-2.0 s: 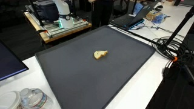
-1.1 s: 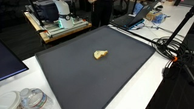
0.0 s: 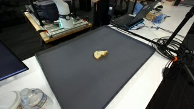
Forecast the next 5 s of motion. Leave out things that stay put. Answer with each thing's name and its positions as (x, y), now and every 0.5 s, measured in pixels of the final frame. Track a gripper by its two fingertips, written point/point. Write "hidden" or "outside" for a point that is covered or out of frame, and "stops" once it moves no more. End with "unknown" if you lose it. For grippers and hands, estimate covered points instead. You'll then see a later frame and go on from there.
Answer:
gripper: (110, 14)/(111, 15) (113, 26)/(114, 25) (113, 28)/(114, 27) (114, 32)/(114, 32) (115, 35)/(115, 35) (109, 38)/(111, 38) (102, 38)/(106, 38) (95, 38)/(101, 37) (87, 41)/(95, 38) (85, 47)/(92, 42) (85, 50)/(93, 44)

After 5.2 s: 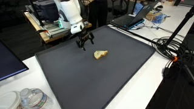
gripper: (85, 50)/(93, 44) (87, 49)/(95, 42) (88, 48)/(96, 41) (88, 49)/(96, 42) (85, 54)/(93, 46) (84, 57)/(92, 49) (88, 61)/(97, 52) (94, 60)/(101, 51) (103, 59)/(104, 49) (109, 56)/(105, 46) (115, 51)/(108, 43)

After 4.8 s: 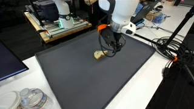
gripper: (113, 53)/(107, 44) (117, 49)/(110, 42) (120, 47)/(114, 39) (120, 45)/(117, 39) (117, 41)/(116, 38) (111, 34)/(114, 33) (104, 34)/(110, 31) (100, 39)/(106, 34) (91, 49)/(96, 42) (92, 54)/(96, 47) (95, 57)/(96, 50)

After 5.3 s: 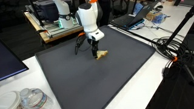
gripper: (96, 58)/(97, 51) (97, 58)/(97, 52) (98, 58)/(98, 55) (98, 57)/(98, 56) (98, 56)/(98, 56) (98, 55)/(98, 54) (99, 53)/(99, 53) (98, 53)/(98, 52) (99, 53)/(98, 50) (98, 52)/(98, 46) (93, 51)/(96, 44)

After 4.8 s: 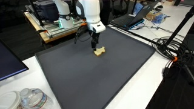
gripper: (95, 50)/(97, 44) (90, 52)/(94, 45) (85, 53)/(91, 45) (84, 54)/(89, 46) (87, 54)/(92, 45) (92, 54)/(95, 44) (101, 53)/(100, 44) (109, 53)/(104, 44) (114, 49)/(108, 41) (117, 45)/(112, 38) (117, 41)/(115, 36)

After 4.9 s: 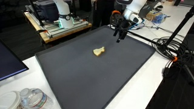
gripper: (117, 42)/(114, 36) (117, 40)/(117, 36) (114, 38)/(117, 35) (108, 36)/(113, 33) (103, 34)/(110, 32) (102, 33)/(110, 30) (101, 32)/(109, 29) (98, 34)/(106, 32) (92, 35)/(100, 33) (88, 37)/(97, 35) (98, 31)/(105, 29)

